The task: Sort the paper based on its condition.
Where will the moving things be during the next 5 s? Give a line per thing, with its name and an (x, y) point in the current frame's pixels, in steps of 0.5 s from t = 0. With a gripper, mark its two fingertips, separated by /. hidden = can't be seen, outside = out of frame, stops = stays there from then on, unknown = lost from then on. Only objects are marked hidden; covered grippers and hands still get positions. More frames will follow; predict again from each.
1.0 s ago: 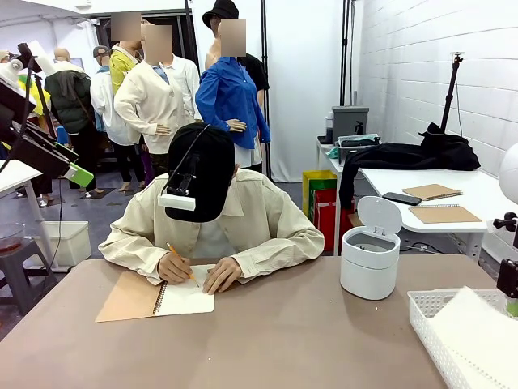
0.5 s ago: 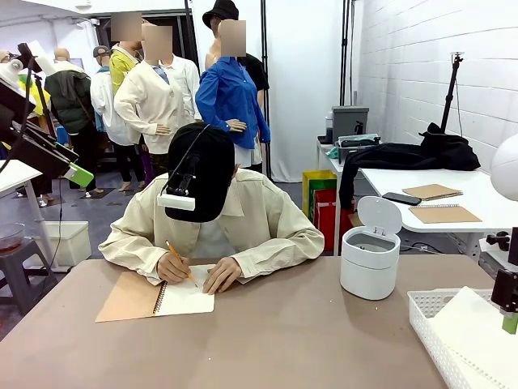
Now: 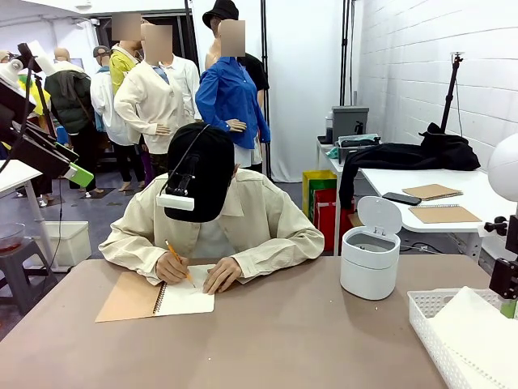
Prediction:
robot's right gripper: outside/(511, 318) outside/(516, 351) outside/(514, 376) outside/(495, 334) outside/(490, 310) outside/(490, 310) (470, 275)/(439, 278) (374, 232)/(352, 231) (320, 190)/(301, 194) (304, 173)/(286, 178) (300, 165)/(284, 176)

